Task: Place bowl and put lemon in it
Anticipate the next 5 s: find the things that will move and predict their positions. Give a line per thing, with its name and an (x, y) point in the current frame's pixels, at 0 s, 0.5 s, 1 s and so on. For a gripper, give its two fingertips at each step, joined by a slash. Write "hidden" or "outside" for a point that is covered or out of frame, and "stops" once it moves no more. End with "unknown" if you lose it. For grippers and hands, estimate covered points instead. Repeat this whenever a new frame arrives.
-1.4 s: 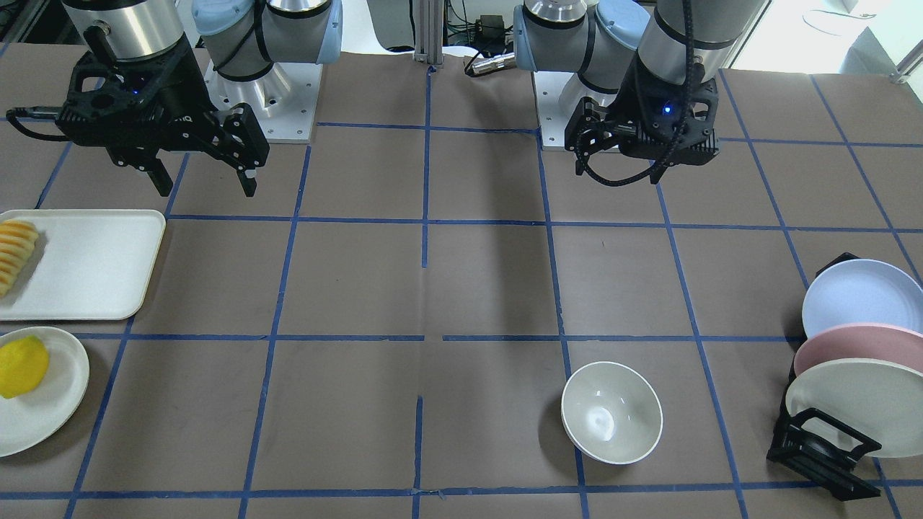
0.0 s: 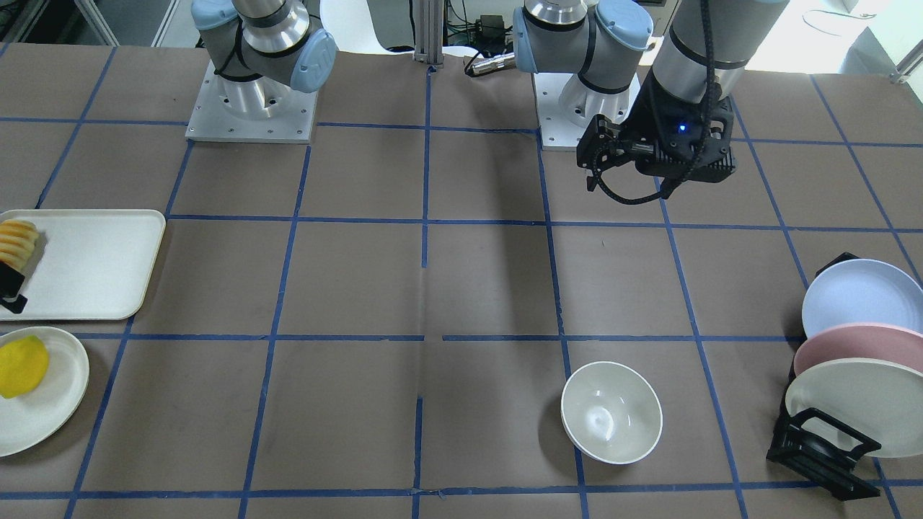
white bowl: (611, 412) (611, 412) (611, 412) (611, 412) (611, 412) (605, 418) (544, 391) (471, 356) (423, 332) (421, 324) (421, 324)
yellow lemon: (20, 366) (20, 366) (20, 366) (20, 366) hidden hidden hidden hidden (220, 195) (228, 200) (301, 246)
robot's left gripper: (659, 196)/(592, 189) (713, 261)/(649, 258) (720, 351)/(662, 348) (698, 409)/(643, 403) (679, 426)/(631, 421) (648, 428)/(646, 428) (603, 403)/(603, 403) (489, 356)/(489, 356) (464, 332)/(464, 332) (464, 332)/(461, 332) (495, 330)/(457, 332)
robot's right gripper: (23, 305)/outside (31, 346)/outside (50, 363)/outside (42, 367)/(6, 368) (4, 324)/outside outside (54, 196)/(8, 194) (201, 201)/(156, 197) (256, 199)/(212, 195) (260, 206)/(217, 202) (307, 241)/(265, 238)

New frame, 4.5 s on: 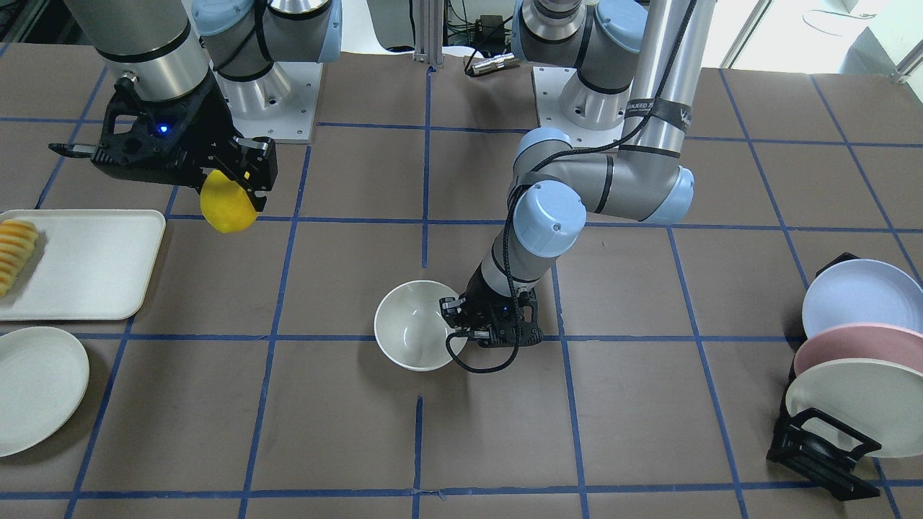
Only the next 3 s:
yellow lemon: (228, 200) (301, 246) (375, 292) (411, 317) (417, 324) (423, 332) (424, 333)
robot's left gripper: (464, 332)/(461, 332) (495, 330)/(457, 332) (599, 304)/(535, 303) (638, 255)/(569, 250) (645, 229)/(575, 225) (675, 219)/(605, 218) (676, 206)/(607, 205)
robot's right gripper: (260, 206)/(217, 202) (307, 241)/(265, 238) (397, 294)/(360, 292) (438, 322)/(405, 321) (442, 328)/(402, 328) (432, 305)/(372, 304) (330, 230)/(260, 222)

